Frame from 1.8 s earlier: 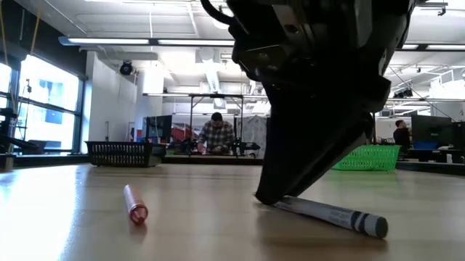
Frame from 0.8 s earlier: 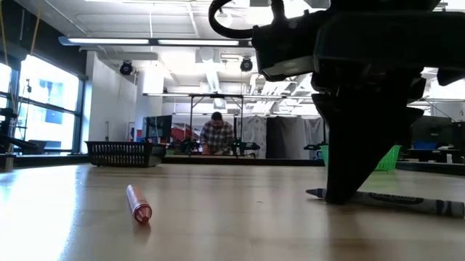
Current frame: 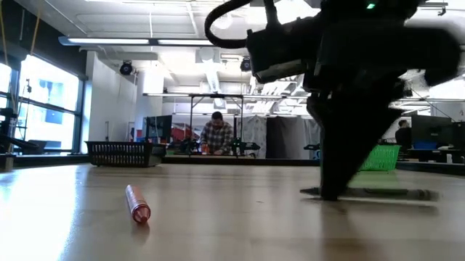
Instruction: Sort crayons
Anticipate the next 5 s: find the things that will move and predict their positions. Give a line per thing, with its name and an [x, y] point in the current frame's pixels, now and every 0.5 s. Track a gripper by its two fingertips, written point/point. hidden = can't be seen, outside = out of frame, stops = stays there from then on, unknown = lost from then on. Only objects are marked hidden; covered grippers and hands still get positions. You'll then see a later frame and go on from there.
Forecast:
gray crayon: [369, 194] [356, 128] [355, 104] [364, 121] [371, 132] [371, 134] [369, 137] [369, 145] [369, 154] [369, 163] [369, 165]
robot's right gripper: [324, 193]/[324, 192] [323, 94]/[323, 94] [346, 95]/[346, 95] [359, 118]/[359, 118] [370, 124]/[370, 124] [369, 125]/[369, 125] [364, 129]/[365, 129] [362, 131]/[365, 131] [340, 120]/[346, 123] [378, 117]/[379, 120] [428, 79]/[427, 83]

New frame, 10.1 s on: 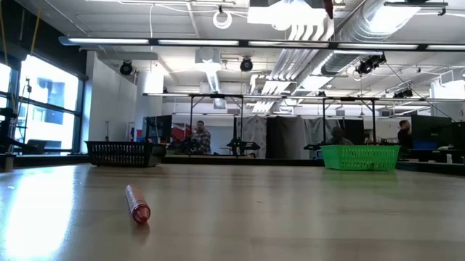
dark red crayon: [327, 3] hidden hidden hidden hidden hidden [136, 93] [141, 117] [143, 130] hidden hidden
robot's left gripper: outside outside outside outside outside [259, 13]/[259, 13] [140, 95]/[141, 95] [149, 122]/[150, 122] [146, 131]/[147, 132] [144, 132]/[149, 133] [171, 123]/[170, 121]
robot's right gripper: outside outside outside outside outside outside [375, 19]/[374, 28] [363, 26]/[365, 35] stops

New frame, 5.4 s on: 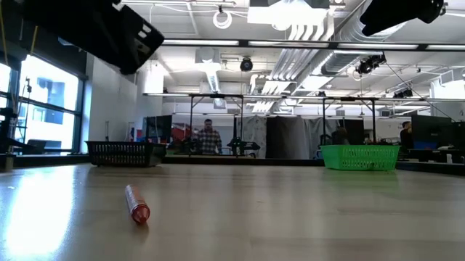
red-orange crayon: [137, 204] [137, 204] [133, 204] [138, 201] [204, 127] [184, 103] [165, 93] [145, 107] [139, 119] [135, 131] [134, 133]
robot's left gripper: [137, 70]/[121, 63] [146, 156]/[121, 159] [141, 204]/[113, 212] [143, 212]/[141, 212] [208, 123]/[208, 123] [192, 99]/[192, 99] [169, 94]/[169, 94] [147, 103]/[147, 103] [143, 129]/[143, 129] [137, 133]/[137, 133] [137, 133]/[138, 133]
robot's right gripper: [363, 24]/[365, 33] [365, 24]/[366, 34] [365, 24]/[366, 34] [364, 24]/[366, 34] [364, 24]/[366, 34] [365, 24]/[366, 34] [374, 50]/[374, 56] [376, 79]/[375, 81] [374, 77]/[373, 80] stops

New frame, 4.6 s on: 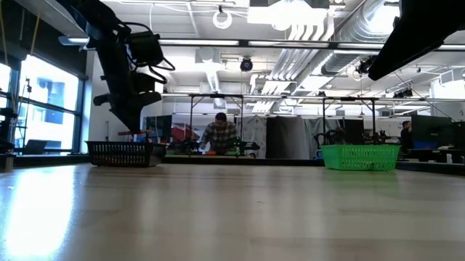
robot's left gripper: [137, 133]/[137, 133] [136, 133]/[138, 133] [137, 134]/[140, 134] [198, 90]/[199, 86] outside outside outside stops
robot's right gripper: [372, 75]/[372, 78] [372, 74]/[371, 78] [372, 75]/[372, 78] outside outside outside outside outside outside outside outside

